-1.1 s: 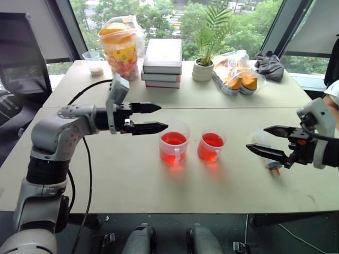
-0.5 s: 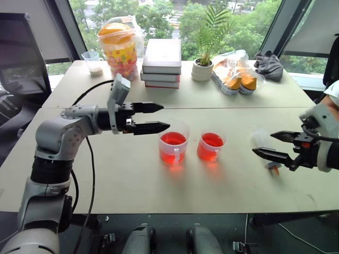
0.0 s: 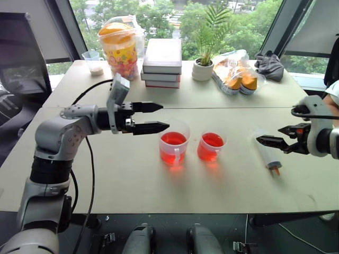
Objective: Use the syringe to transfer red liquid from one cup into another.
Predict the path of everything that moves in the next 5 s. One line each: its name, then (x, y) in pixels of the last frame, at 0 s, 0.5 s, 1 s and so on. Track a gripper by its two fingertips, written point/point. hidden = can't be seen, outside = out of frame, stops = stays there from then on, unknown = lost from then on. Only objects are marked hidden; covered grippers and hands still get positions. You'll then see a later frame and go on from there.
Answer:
clear plastic syringe: (265, 149) (264, 149) (259, 138) (236, 91) (187, 87) (174, 118) (173, 124) (172, 125) (173, 120) (172, 115) (171, 110)
left gripper: (163, 107)/(169, 125) (163, 105)/(170, 123) (162, 101)/(170, 119) (159, 94)/(167, 112) (155, 87)/(162, 106) (159, 89)/(167, 108) (167, 97)/(176, 112) (172, 99)/(175, 102) (171, 92)/(174, 96) (165, 80)/(170, 90) (159, 69)/(166, 85)
right gripper: (256, 139)/(278, 130) (252, 143)/(268, 137) (247, 137)/(256, 131) (224, 92)/(239, 85) (174, 88)/(191, 83) (163, 120)/(178, 112) (162, 127)/(176, 117) (162, 129)/(175, 119) (163, 125)/(176, 116) (162, 121)/(175, 111) (161, 118)/(174, 107)

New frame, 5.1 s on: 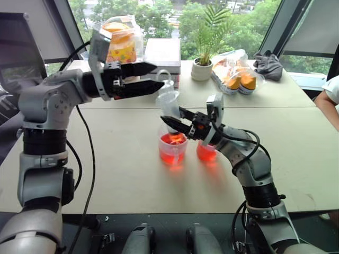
clear plastic syringe: (171, 108) (200, 100) (219, 96) (218, 100) (218, 101) (218, 103) (218, 105) (219, 103) (229, 104) (255, 112) (269, 131)
left gripper: (157, 67)/(165, 84) (166, 69)/(173, 86) (189, 60)/(197, 78) (213, 55)/(221, 67) (222, 65)/(225, 68) (222, 69)/(225, 72) (221, 73)/(224, 76) (212, 70)/(217, 79) (191, 73)/(199, 92) (175, 92)/(180, 112) (165, 105)/(169, 125)
right gripper: (160, 117)/(174, 106) (187, 105)/(204, 97) (206, 101)/(223, 95) (205, 105)/(222, 99) (205, 106)/(222, 100) (205, 106)/(223, 100) (204, 106)/(222, 99) (205, 104)/(223, 97) (216, 105)/(233, 98) (241, 111)/(254, 106) (256, 126)/(266, 120)

